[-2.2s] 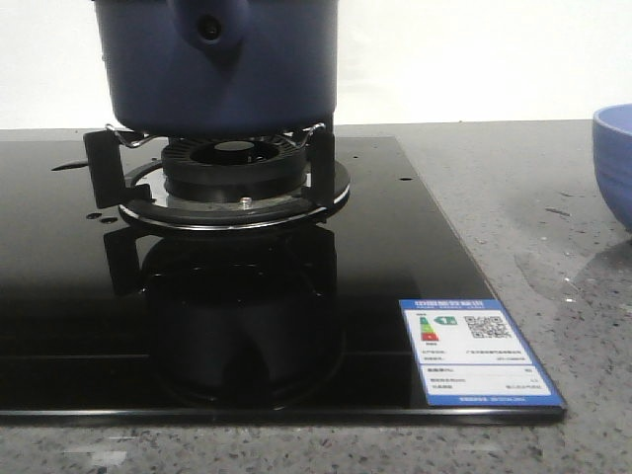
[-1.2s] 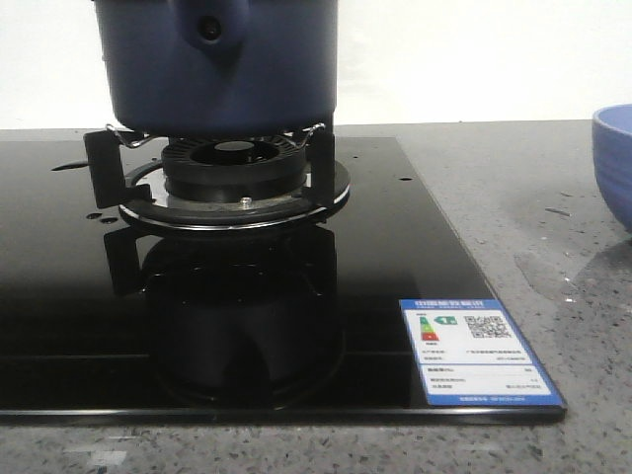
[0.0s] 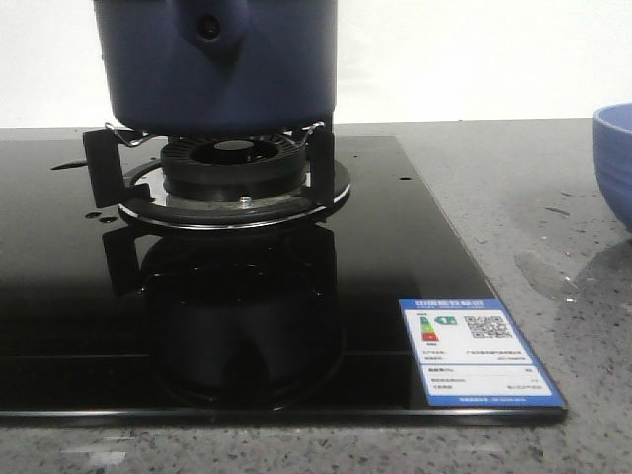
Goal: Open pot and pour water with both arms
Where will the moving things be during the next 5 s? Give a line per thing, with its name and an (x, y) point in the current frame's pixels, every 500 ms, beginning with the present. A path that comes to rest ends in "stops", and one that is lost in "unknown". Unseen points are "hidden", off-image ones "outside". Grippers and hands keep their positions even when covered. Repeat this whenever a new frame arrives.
light blue bowl: (614, 163) (614, 163) (614, 163) (614, 163) (614, 163) (614, 163) (614, 163) (614, 163) (614, 163) (621, 151) (626, 147)

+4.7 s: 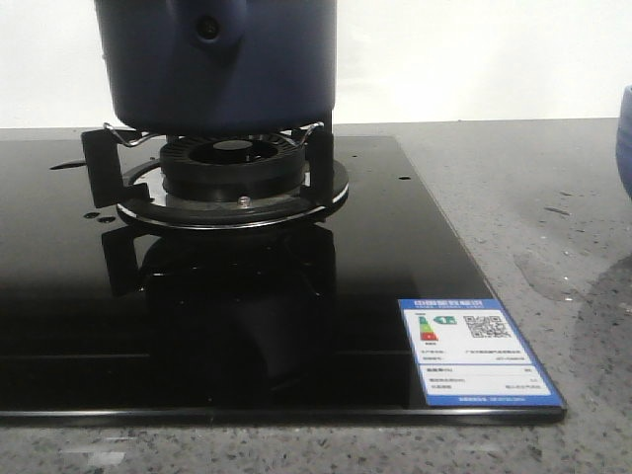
light blue bowl: (625, 142) (627, 150) (627, 151) (617, 137) (617, 7) hidden hidden hidden hidden hidden hidden

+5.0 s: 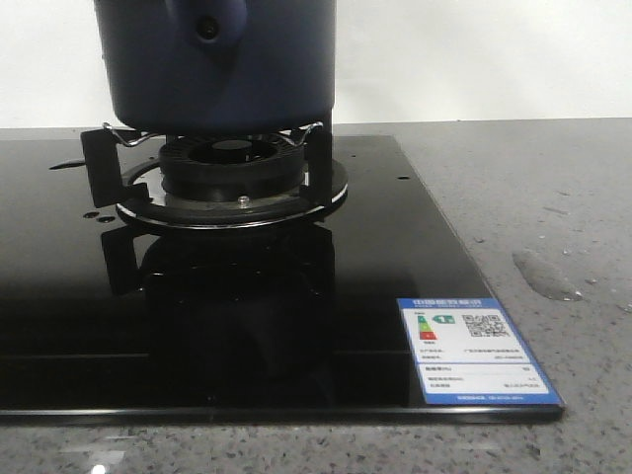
light blue bowl: hidden hidden hidden hidden (594, 50) (597, 155) (597, 176) stops

